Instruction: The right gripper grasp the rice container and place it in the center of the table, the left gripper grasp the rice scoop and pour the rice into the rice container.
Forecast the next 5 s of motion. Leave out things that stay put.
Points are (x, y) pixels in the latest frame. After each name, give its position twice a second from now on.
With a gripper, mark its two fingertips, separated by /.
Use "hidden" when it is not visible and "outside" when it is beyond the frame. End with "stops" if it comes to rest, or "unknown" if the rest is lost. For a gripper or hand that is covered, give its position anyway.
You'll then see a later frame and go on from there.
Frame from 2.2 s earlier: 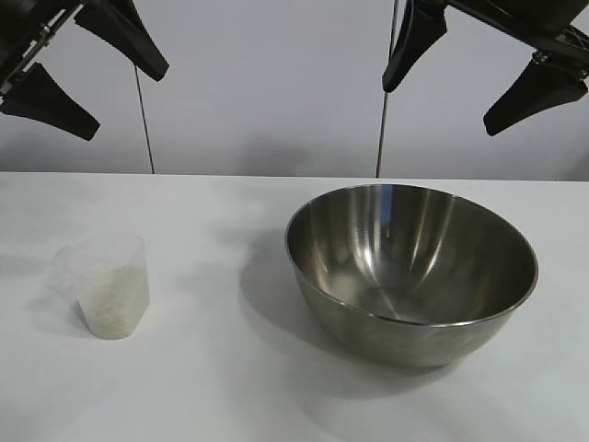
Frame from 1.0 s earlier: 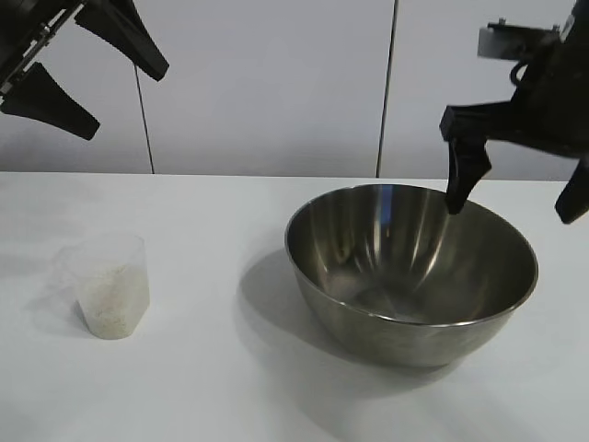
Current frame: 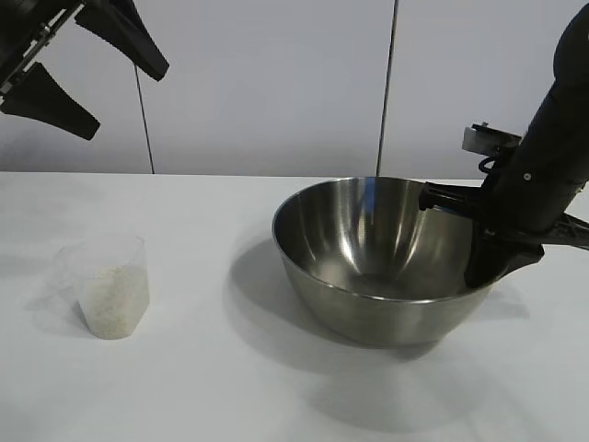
stainless steel bowl: (390, 260) (334, 254) (277, 249) (280, 264) (282, 279) (284, 291) stops
left gripper: (163, 74)/(95, 133) (163, 74)/(95, 133) (163, 74)/(95, 133) (163, 74)/(95, 133) (163, 74)/(95, 133) (163, 74)/(95, 133) (163, 74)/(95, 133) (164, 74)/(96, 133) (163, 74)/(95, 132) (164, 70)/(96, 129) (170, 56)/(103, 116)
right gripper: (471, 282)/(482, 283) (421, 276)/(433, 279) (371, 271)/(384, 274) (361, 239)/(401, 250) (352, 208)/(419, 225) (344, 183)/(433, 205) outside outside outside outside outside

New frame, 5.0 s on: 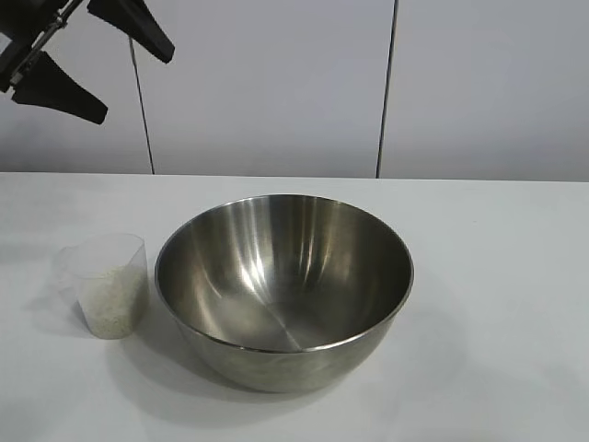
clear plastic rice scoop: (107, 284) (107, 284) (107, 284) (107, 284) (107, 284) (107, 284) (107, 284) (109, 283) (102, 281) (96, 275) (107, 277)
left gripper: (170, 56)/(103, 116) (115, 55)/(63, 93) (39, 129)/(12, 139) (27, 221)/(9, 239) (43, 315)/(22, 339) (69, 315)/(53, 336) (76, 302)/(55, 323) (84, 287)/(58, 310) (77, 270)/(70, 294) (66, 252)/(75, 280) (74, 258)/(77, 295)

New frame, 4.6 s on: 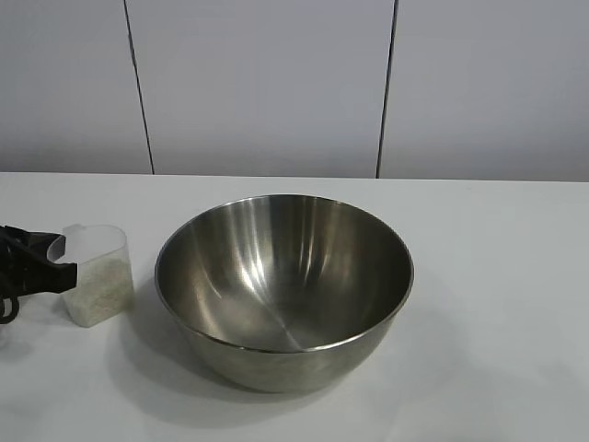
stainless steel bowl: (284, 291) (284, 291) (286, 291) (290, 292) (295, 292) (306, 294) stops
clear plastic rice scoop: (95, 274) (112, 278) (126, 283) (135, 283) (144, 282) (156, 285) (156, 285) (156, 285) (156, 285) (144, 284) (135, 256)
left gripper: (63, 246)/(75, 276) (78, 262)/(77, 303) (90, 285)/(75, 332) (100, 274)/(81, 317) (111, 264)/(88, 303) (123, 270)/(92, 309) (127, 301)/(96, 337) (132, 304)/(100, 337) (137, 275)/(107, 307) (123, 265)/(110, 301) (113, 234)/(106, 274)

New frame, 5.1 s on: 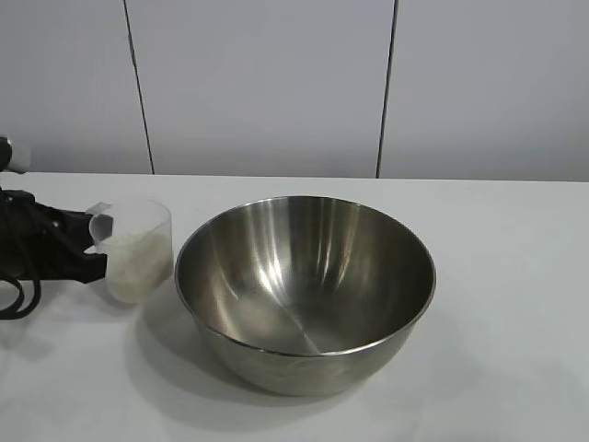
clear plastic rice scoop: (133, 248) (149, 145) (264, 150) (299, 217) (333, 169) (332, 154) (332, 153) (344, 190) (308, 48) (100, 80) (91, 201)
left gripper: (111, 226)/(105, 266) (129, 111)/(121, 157) (261, 99)/(223, 164) (300, 164)/(231, 236) (379, 120)/(308, 152) (382, 109)/(318, 138) (385, 110)/(318, 138) (386, 139)/(326, 175) (281, 4)/(308, 76) (62, 52)/(84, 85) (60, 184)/(64, 220)

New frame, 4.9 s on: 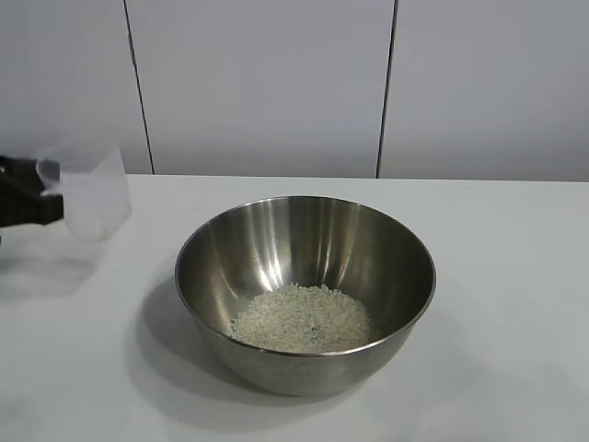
clear plastic rice scoop: (91, 188) (92, 240) (93, 245) (91, 261) (93, 273) stops
left gripper: (58, 172)/(63, 207) (65, 220)/(70, 258) (66, 224)/(70, 263) (65, 240)/(68, 277) (65, 258)/(65, 291) (58, 266)/(44, 299) (51, 274)/(23, 307) outside outside outside outside

